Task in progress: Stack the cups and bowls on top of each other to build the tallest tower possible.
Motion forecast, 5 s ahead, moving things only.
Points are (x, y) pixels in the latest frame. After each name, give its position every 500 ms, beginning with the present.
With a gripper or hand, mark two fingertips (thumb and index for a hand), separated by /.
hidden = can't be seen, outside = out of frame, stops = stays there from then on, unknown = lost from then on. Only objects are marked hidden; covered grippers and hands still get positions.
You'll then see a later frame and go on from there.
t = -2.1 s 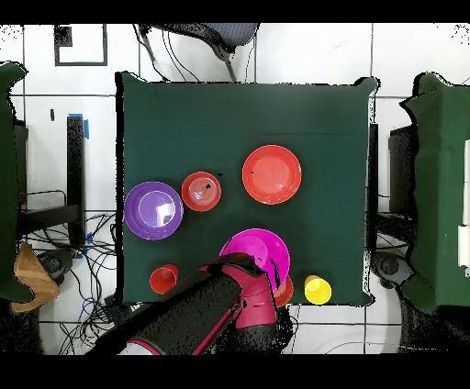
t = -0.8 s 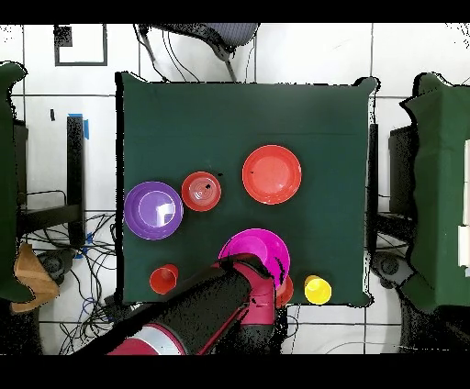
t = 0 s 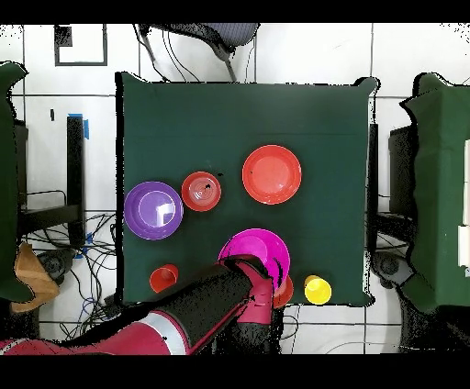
large magenta bowl: (254, 264) (254, 264) (249, 269) (246, 271) (247, 272) (245, 271) (243, 271) (242, 274) (243, 277) (243, 276) (243, 272)
gripper: (240, 267)/(251, 260) (237, 263)/(249, 258) (230, 260)/(243, 255) (230, 264)/(241, 257) (230, 265)/(242, 258) (229, 261)/(240, 255) (228, 258)/(240, 253) (227, 258)/(240, 252) (230, 257)/(243, 251) (235, 252)/(248, 247) (234, 248)/(247, 243)

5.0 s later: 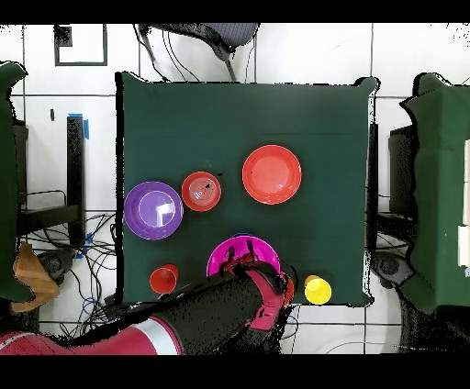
human hand on the left: outside outside outside outside outside outside outside outside (50, 66)/(51, 74) (52, 117)/(51, 125) (54, 156)/(51, 163)
human hand on the right: outside outside outside outside outside outside outside outside (87, 41)/(93, 48) (89, 76)/(95, 84) (91, 103)/(96, 112)
gripper: (234, 248)/(247, 243) (231, 244)/(244, 239) (232, 244)/(245, 240) (234, 250)/(247, 245) (237, 252)/(249, 247) (233, 244)/(246, 239) (231, 239)/(244, 234) (231, 241)/(244, 237) (233, 242)/(246, 237) stops

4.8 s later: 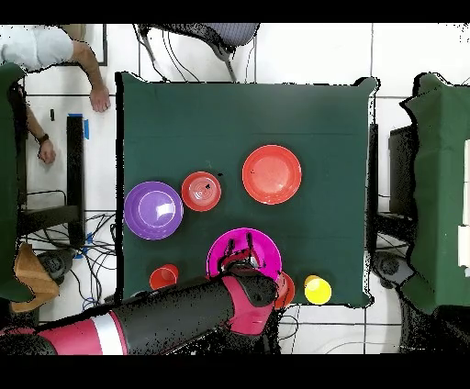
orange-brown cloth: (34, 279) (34, 279) (34, 279) (34, 268) (60, 159) (81, 137) (83, 132) (84, 130) (89, 44) (69, 26) hidden
human hand on the left: (54, 156)/(51, 163) (54, 156)/(51, 163) (54, 156)/(50, 163) (54, 156)/(50, 163) (54, 156)/(50, 163) (55, 156)/(51, 163) (54, 155)/(51, 162) (31, 60)/(28, 69) (27, 53)/(24, 62) outside outside
human hand on the right: (91, 103)/(96, 112) (92, 103)/(97, 112) (32, 193)/(35, 203) (18, 238)/(22, 245) (46, 149)/(51, 157) (97, 116)/(103, 125) (101, 116)/(107, 125) (102, 105)/(109, 113) outside outside outside
gripper: (234, 240)/(247, 235) (235, 239)/(248, 234) (236, 238)/(249, 234) (236, 238)/(248, 234) (234, 238)/(247, 233) (230, 232)/(243, 228) (232, 231)/(245, 226) (231, 233)/(243, 228) (227, 239)/(239, 233) (226, 249)/(237, 243) (228, 259)/(239, 252)

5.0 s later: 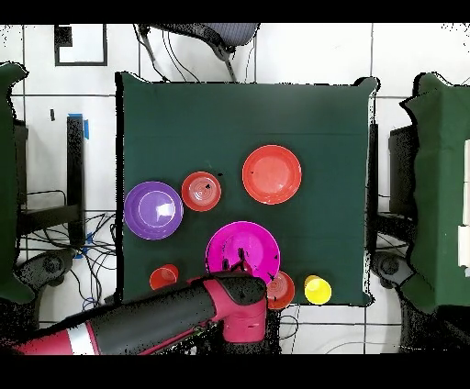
gripper: (228, 259)/(239, 252) (227, 262)/(238, 253) (236, 267)/(248, 258) (255, 268)/(267, 259) (264, 263)/(277, 253) (267, 254)/(278, 243) (270, 239)/(280, 227) (271, 220)/(281, 208) (269, 207)/(279, 195) (269, 200)/(279, 188) (271, 199)/(281, 186)

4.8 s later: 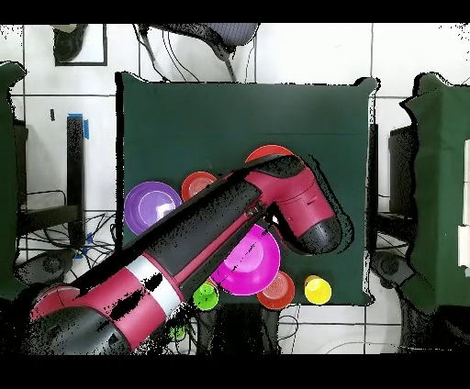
gripper: (272, 199)/(281, 187) (270, 195)/(280, 183) (265, 186)/(275, 175) (257, 190)/(267, 179) (256, 191)/(267, 181) (256, 191)/(267, 181) (254, 194)/(266, 185) (250, 194)/(263, 188) (247, 195)/(259, 189) (244, 194)/(257, 188) (241, 187)/(255, 183)

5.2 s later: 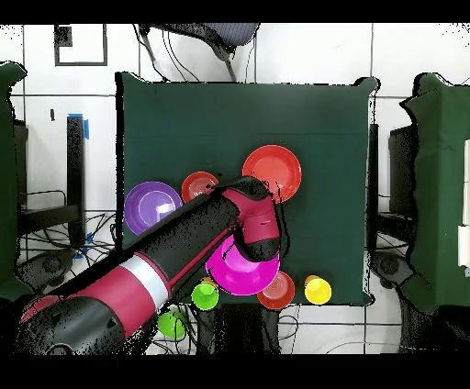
large red bowl: (272, 174) (272, 174) (270, 175) (270, 175) (269, 175) (269, 175) (269, 175) (271, 177) (272, 178) (272, 179) (272, 188)
gripper: (241, 186)/(255, 182) (243, 192)/(256, 188) (246, 202)/(259, 197) (247, 202)/(259, 197) (247, 202)/(259, 197) (247, 202)/(259, 197) (247, 202)/(259, 197) (252, 200)/(255, 198) (253, 198)/(254, 198) stops

